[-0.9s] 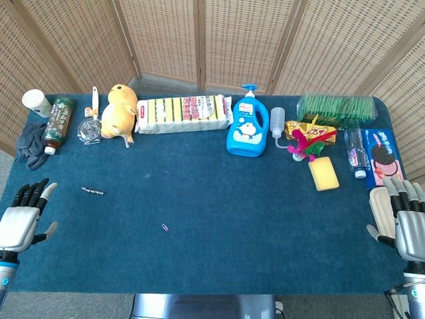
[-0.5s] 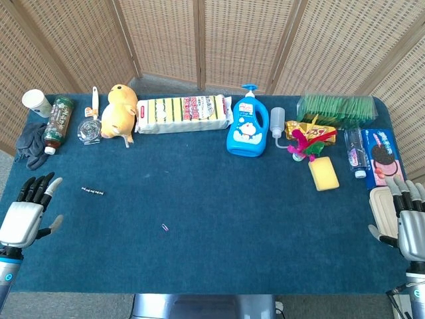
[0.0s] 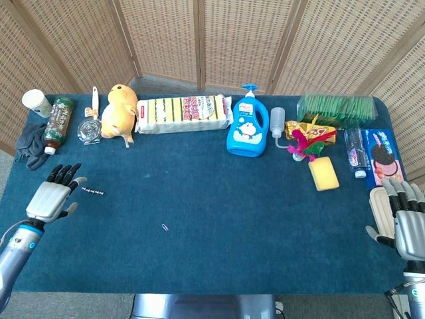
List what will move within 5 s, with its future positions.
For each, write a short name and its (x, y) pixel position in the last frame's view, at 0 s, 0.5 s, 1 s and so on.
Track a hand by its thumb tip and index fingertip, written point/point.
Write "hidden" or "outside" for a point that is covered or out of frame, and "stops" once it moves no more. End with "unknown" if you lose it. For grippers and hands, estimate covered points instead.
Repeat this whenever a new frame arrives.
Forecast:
small beaded metal rod: (93, 191) (93, 191) (93, 191) (93, 191) (93, 191) (93, 191) (93, 191) (93, 191) (95, 190) (102, 188) (120, 193)
left robot hand: (76, 204)/(86, 179) (77, 195)/(83, 180) (77, 194)/(82, 181) (80, 194)/(86, 181) (85, 194)/(89, 183) (86, 193)/(89, 185) (84, 192)/(86, 187) (84, 192)/(85, 188) (85, 190)/(86, 186) (91, 187)/(93, 182) (111, 188)/(114, 184)

